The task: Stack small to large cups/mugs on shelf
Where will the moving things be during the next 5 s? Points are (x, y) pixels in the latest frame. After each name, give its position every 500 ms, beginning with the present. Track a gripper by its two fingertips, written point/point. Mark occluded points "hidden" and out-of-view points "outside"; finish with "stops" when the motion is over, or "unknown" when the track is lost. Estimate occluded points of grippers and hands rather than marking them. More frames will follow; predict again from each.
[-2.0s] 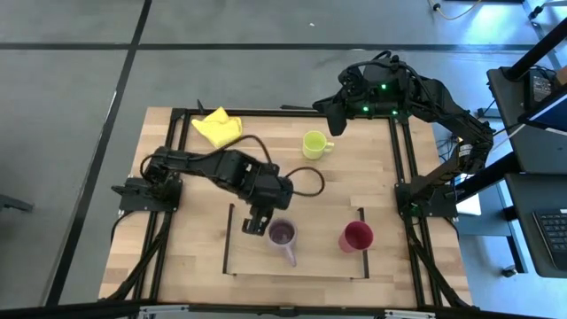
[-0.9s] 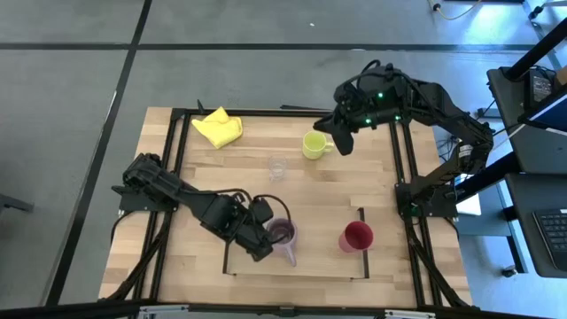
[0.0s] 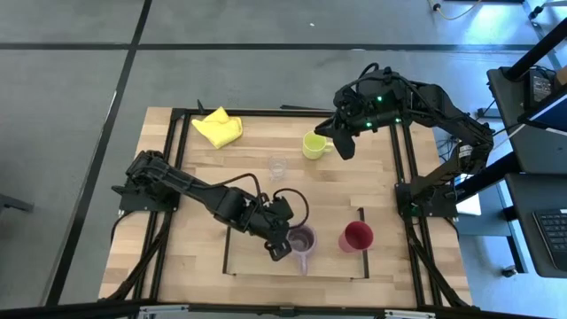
lavender mug: (302, 244) (302, 244) (304, 244) (313, 243) (317, 244) stops
robot's left gripper: (286, 230)/(286, 230) (276, 241)/(276, 241) (286, 245)/(286, 245) (296, 240)/(296, 240) (298, 245)/(298, 245) (301, 243)/(301, 243) (284, 227)/(285, 228) (273, 179)/(275, 186) (277, 160)/(278, 167) (276, 134)/(276, 140) (275, 120)/(276, 124)
robot's right gripper: (315, 133)/(315, 131) (315, 132)/(315, 130) (315, 133)/(315, 131) (315, 134)/(315, 131) (315, 134)/(315, 131) (315, 134)/(316, 131) (315, 134)/(316, 132) (318, 122)/(319, 120) (320, 112)/(326, 106) (317, 127)/(324, 122) (318, 131)/(324, 125)

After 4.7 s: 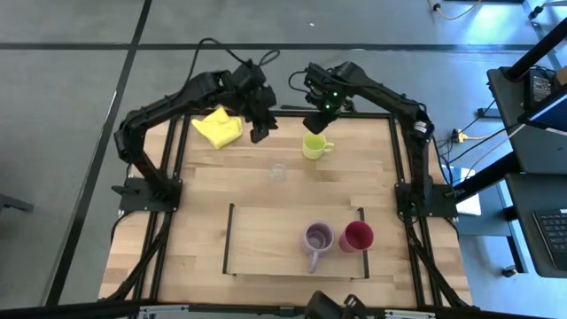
lime green mug: (315, 145) (315, 145) (315, 145) (314, 148) (311, 152) (293, 142) (271, 136) (245, 159) (251, 165) (255, 154) (262, 154)
robot's left gripper: (277, 123)/(277, 128) (275, 123)/(276, 128) (274, 136)/(275, 140) (275, 132)/(276, 137) (272, 132)/(273, 136) (256, 139)/(257, 143) (239, 138)/(242, 142) (239, 138)/(241, 142) (241, 144)/(243, 148) (242, 147)/(244, 151) (245, 151)/(247, 156)
robot's right gripper: (317, 131)/(323, 126) (315, 134)/(321, 129) (316, 138)/(322, 132) (316, 143)/(322, 138) (318, 145)/(318, 145) (301, 129)/(301, 129) (279, 131)/(279, 131) (253, 151)/(253, 151) (260, 159)/(260, 158) (262, 151)/(262, 151) (272, 149)/(272, 149)

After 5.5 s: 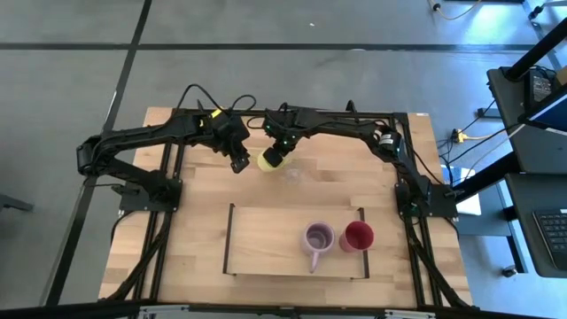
lime green mug: (272, 159) (276, 157) (270, 158) (270, 158) (269, 158) (269, 158) (269, 158) (269, 158) (266, 158) (263, 150) (261, 153)
robot's left gripper: (247, 152)/(250, 156) (248, 151)/(250, 156) (248, 151)/(250, 156) (261, 151)/(260, 157) (263, 152)/(262, 157) (261, 145)/(261, 151) (258, 154)/(258, 160) (266, 164)/(265, 169) (265, 165)/(265, 171) (262, 166)/(262, 166) (258, 149)/(258, 149)
robot's right gripper: (279, 152)/(279, 152) (281, 150)/(282, 149) (273, 153)/(277, 148) (262, 131)/(266, 125) (273, 122)/(277, 116) (281, 110)/(286, 104) (296, 88)/(302, 82) (311, 79)/(317, 74) (309, 85)/(315, 80) (310, 85)/(316, 80) (313, 84)/(319, 78)

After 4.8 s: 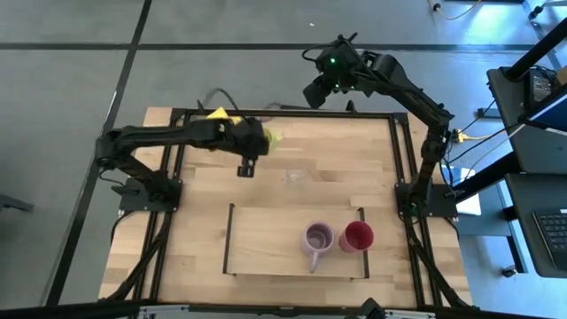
lime green mug: (264, 141) (257, 171) (252, 203) (252, 236) (249, 245) (251, 245) (254, 243) (256, 240) (257, 239) (258, 240) (267, 242)
robot's left gripper: (264, 153)/(264, 153) (247, 175)/(247, 176) (241, 216)/(241, 217) (241, 250)/(240, 250) (235, 255)/(235, 255) (237, 250)/(237, 250) (245, 247)/(241, 249) (248, 240)/(243, 244) (235, 210)/(232, 215) (235, 228)/(235, 229) (251, 240)/(251, 240)
robot's right gripper: (313, 84)/(319, 79) (310, 85)/(316, 80) (298, 104)/(304, 100) (294, 139)/(300, 133) (291, 151)/(298, 147) (290, 154)/(297, 150) (290, 154)/(297, 151) (291, 155)/(298, 150) stops

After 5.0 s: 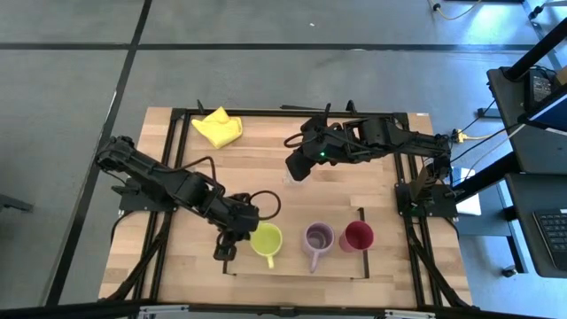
lime green mug: (267, 242) (272, 242) (278, 243) stops
robot's left gripper: (250, 240)/(250, 240) (261, 243)/(261, 243) (259, 209)/(259, 210) (267, 165)/(266, 170) (287, 166)/(283, 171) (290, 170)/(285, 175) (292, 183)/(287, 188) (298, 176)/(294, 181) (298, 172)/(294, 177) (289, 155)/(285, 160) (292, 163)/(287, 168)
robot's right gripper: (294, 153)/(301, 148) (298, 154)/(304, 149) (299, 157)/(306, 152) (328, 137)/(343, 127) (355, 107)/(372, 101) (354, 107)/(371, 102) (352, 112)/(369, 106) stops

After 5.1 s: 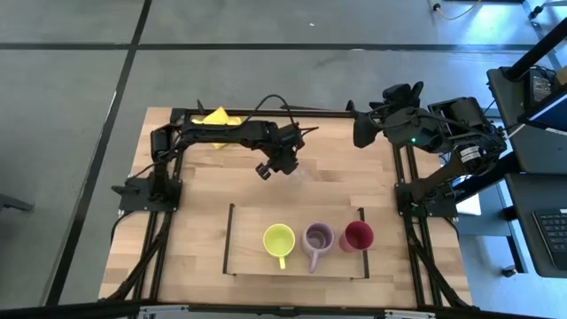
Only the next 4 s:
small clear cup: (295, 175) (295, 175) (293, 175) (291, 175) (289, 178) (261, 175) (239, 200) (242, 243) (246, 253)
robot's left gripper: (291, 164)/(287, 168) (288, 167)/(283, 171) (290, 169)/(285, 172) (285, 167)/(283, 169) (283, 167)/(283, 167) (261, 156)/(261, 157) (229, 204)/(228, 204) (233, 244)/(232, 244) (241, 256)/(241, 256)
robot's right gripper: (352, 113)/(369, 105) (349, 121)/(365, 113) (348, 124)/(364, 115) (348, 123)/(364, 115) (348, 123)/(364, 115) (334, 133)/(349, 124) (331, 134)/(345, 123) (330, 135)/(343, 124) (330, 142)/(343, 130)

